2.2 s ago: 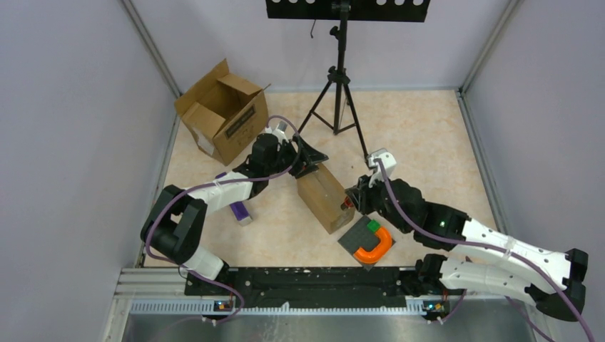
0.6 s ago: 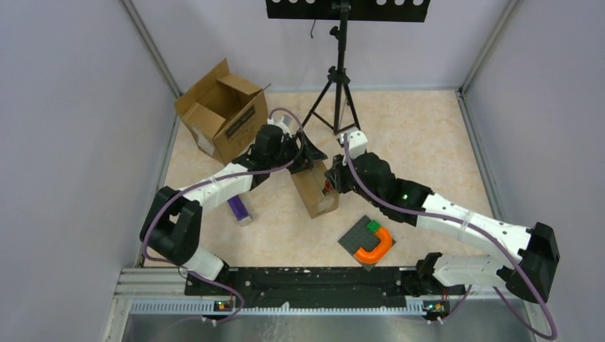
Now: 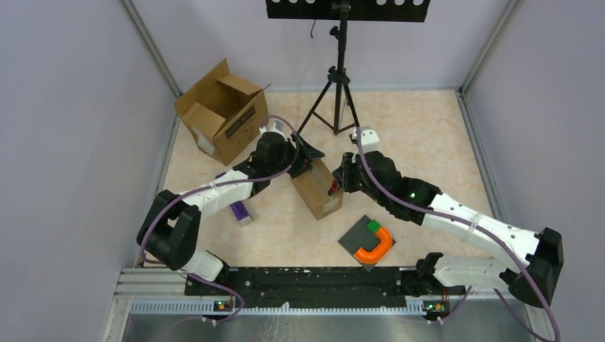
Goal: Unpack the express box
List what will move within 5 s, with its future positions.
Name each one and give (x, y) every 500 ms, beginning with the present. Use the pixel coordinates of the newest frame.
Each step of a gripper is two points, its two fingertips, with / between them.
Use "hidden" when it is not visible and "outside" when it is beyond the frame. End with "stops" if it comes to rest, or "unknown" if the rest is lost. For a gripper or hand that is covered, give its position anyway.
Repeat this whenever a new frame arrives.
small taped cardboard box: (317, 189) (315, 186) (313, 182) (316, 185) (321, 191) (324, 195) (326, 198) (327, 199) (327, 200) (326, 200) (321, 197)
red box cutter: (335, 186) (344, 196) (352, 207) (353, 202) (355, 194) (357, 189) (359, 184) stops
robot's left gripper: (310, 165)/(321, 154) (307, 161)/(319, 150) (304, 155)/(319, 147) (273, 147)/(284, 145) (283, 169)/(291, 168) (284, 181)/(292, 180) (280, 176)/(295, 174) (292, 187)/(305, 185) (290, 191)/(302, 188) (296, 196)/(298, 196) (290, 193)/(290, 193)
robot's right gripper: (336, 173)/(339, 172) (346, 186)/(350, 185) (353, 191)/(356, 191) (347, 189)/(350, 188) (354, 177)/(357, 177) (359, 166)/(362, 166) (360, 164)/(364, 164) stops

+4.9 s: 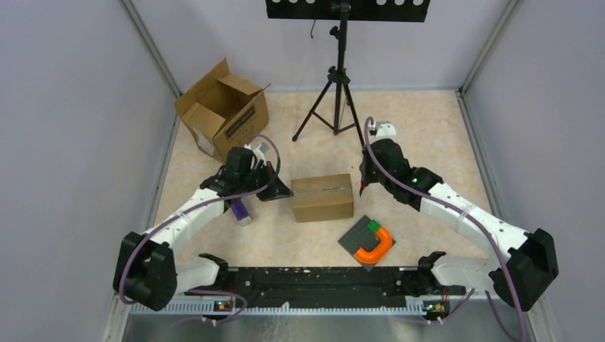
small taped cardboard box: (322, 197) (314, 194) (305, 191) (314, 191) (314, 191) (314, 193) (315, 197) stops
red box cutter: (363, 184) (357, 181) (348, 177) (346, 174) (355, 176) (355, 180) (347, 187) (343, 188) (333, 186) (316, 187) (315, 185)
robot's left gripper: (291, 193)/(291, 193) (276, 205)/(276, 205) (284, 206)/(284, 206) (298, 211)/(298, 211) (277, 174)/(288, 171) (290, 170)/(295, 170) (298, 184)/(302, 183) (279, 168)/(301, 166) (295, 178)/(314, 180) (299, 183)/(317, 185) (300, 183)/(317, 186)
robot's right gripper: (364, 166)/(368, 165) (361, 161)/(364, 161) (348, 160)/(352, 160) (337, 157)/(340, 156) (347, 151)/(351, 150) (350, 172)/(354, 170) (339, 174)/(342, 173) (345, 172)/(348, 171) (322, 172)/(325, 168) (304, 182)/(307, 178) (303, 177)/(306, 173)

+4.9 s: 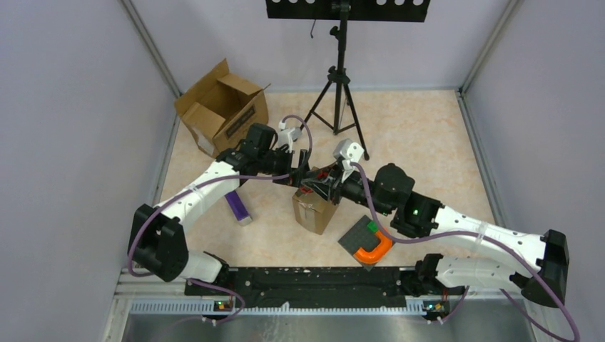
small taped cardboard box: (316, 199) (316, 199) (317, 201) (319, 202) (321, 202) (323, 200) (326, 196) stops
red box cutter: (315, 184) (315, 189) (316, 192) (318, 196) (321, 199) (323, 197) (329, 188) (333, 188) stops
robot's left gripper: (300, 183)/(317, 186) (300, 184)/(317, 186) (301, 184)/(318, 187) (303, 186)/(320, 188) (307, 183)/(321, 188) (307, 182)/(322, 187) (314, 175)/(328, 180) (319, 175)/(332, 180) stops
robot's right gripper: (303, 177)/(306, 173) (305, 182)/(307, 179) (306, 185)/(308, 182) (307, 191)/(309, 187) (312, 192)/(313, 189) (314, 192)/(316, 188) (320, 183)/(322, 179) (327, 179)/(330, 175) (324, 186)/(327, 182) stops

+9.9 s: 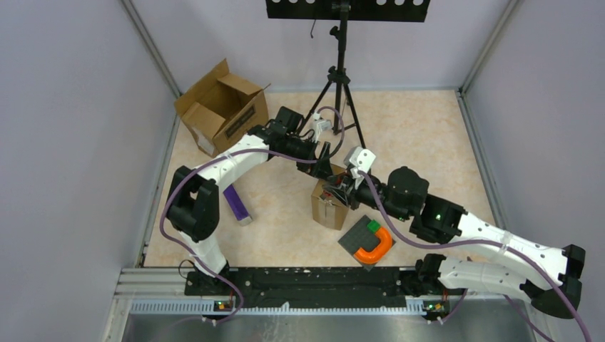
small taped cardboard box: (331, 197) (331, 197) (331, 197) (327, 202) (321, 207) (316, 212) stops
red box cutter: (333, 191) (334, 192) (332, 194) (326, 193) (321, 191) (315, 190) (317, 201) (317, 205) (316, 206) (315, 207) (313, 212)
robot's left gripper: (324, 177)/(336, 182) (325, 177)/(336, 182) (326, 178)/(337, 182) (321, 173)/(335, 178) (308, 183)/(323, 190) (312, 187)/(324, 195) stops
robot's right gripper: (324, 182)/(327, 178) (326, 183)/(328, 179) (324, 188)/(326, 184) (313, 186)/(315, 183) (307, 192)/(309, 189) (305, 183)/(307, 179) (308, 198)/(310, 194) (309, 196)/(311, 192) (307, 200)/(309, 197) (305, 202)/(307, 198) (305, 213)/(308, 209)

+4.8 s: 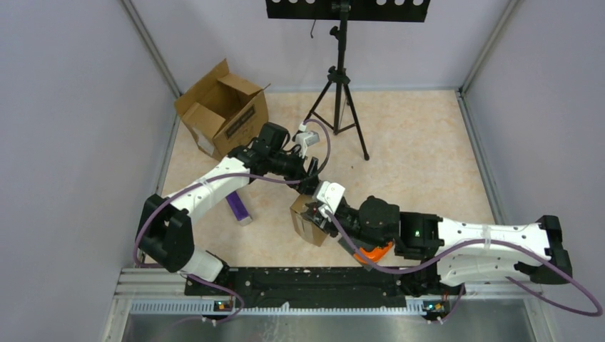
small taped cardboard box: (315, 214) (315, 214) (315, 214) (315, 214) (315, 214) (315, 214) (316, 213) (317, 213) (314, 207) (304, 198) (304, 195)
red box cutter: (313, 213) (314, 212) (314, 210) (313, 206) (312, 208) (312, 210) (312, 212) (317, 214) (323, 207) (337, 195) (348, 188)
robot's left gripper: (313, 187)/(325, 195) (313, 187)/(325, 195) (314, 187)/(325, 195) (314, 187)/(325, 195) (314, 187)/(325, 195) (314, 187)/(325, 195) (315, 187)/(326, 195) (313, 187)/(326, 193) (304, 181)/(318, 184) (280, 176)/(289, 174) (280, 186)/(281, 185)
robot's right gripper: (302, 209)/(305, 205) (308, 212)/(310, 208) (303, 203)/(305, 199) (300, 199)/(302, 195) (300, 201)/(302, 197) (301, 202)/(304, 198) (304, 209)/(306, 206) (307, 214)/(309, 210) (316, 192)/(319, 188) (337, 167)/(341, 165) (348, 170)/(351, 169)

